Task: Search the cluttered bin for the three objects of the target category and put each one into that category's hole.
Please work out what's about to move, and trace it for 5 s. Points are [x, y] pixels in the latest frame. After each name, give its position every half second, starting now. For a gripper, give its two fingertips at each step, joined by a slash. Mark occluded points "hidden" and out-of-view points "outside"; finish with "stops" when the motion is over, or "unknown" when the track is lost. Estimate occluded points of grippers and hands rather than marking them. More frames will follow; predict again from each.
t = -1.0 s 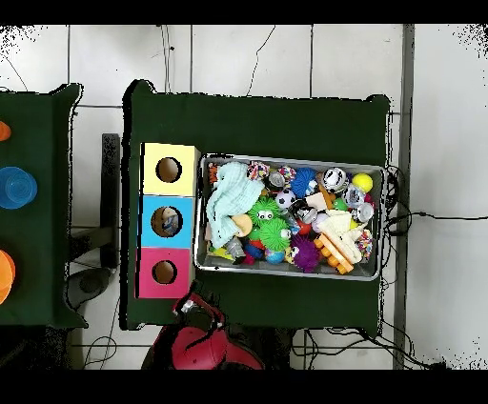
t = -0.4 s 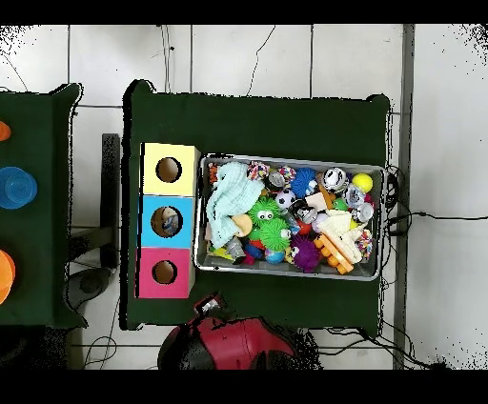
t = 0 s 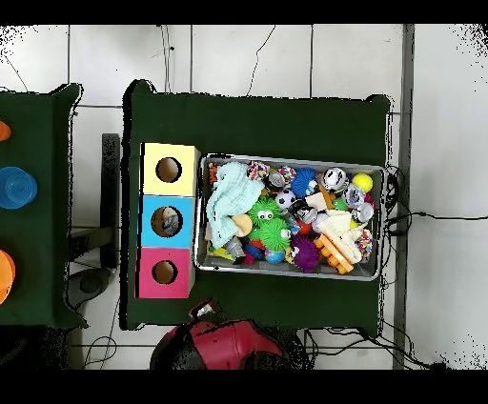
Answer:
gripper: [219, 302]/[228, 314] [216, 311]/[225, 323] [240, 300]/[247, 313] [249, 288]/[255, 300] [249, 288]/[256, 300] [249, 288]/[255, 300] [246, 284]/[251, 297] [231, 285]/[236, 299] [231, 283]/[236, 297] [246, 289]/[250, 303] [246, 290]/[250, 304]

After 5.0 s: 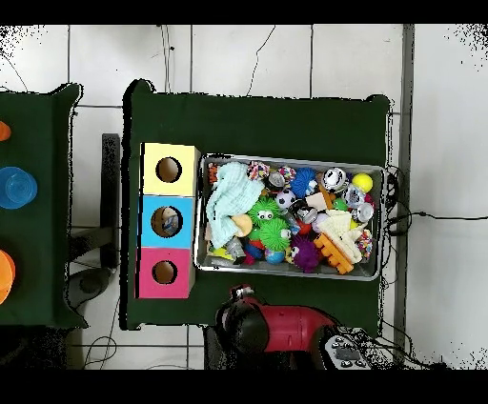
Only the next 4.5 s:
gripper: [246, 290]/[250, 304] [243, 286]/[247, 300] [248, 280]/[253, 293] [256, 261]/[263, 273] [255, 261]/[262, 273] [254, 260]/[262, 272] [249, 250]/[257, 262] [224, 238]/[233, 252] [224, 232]/[233, 246] [245, 227]/[253, 240]

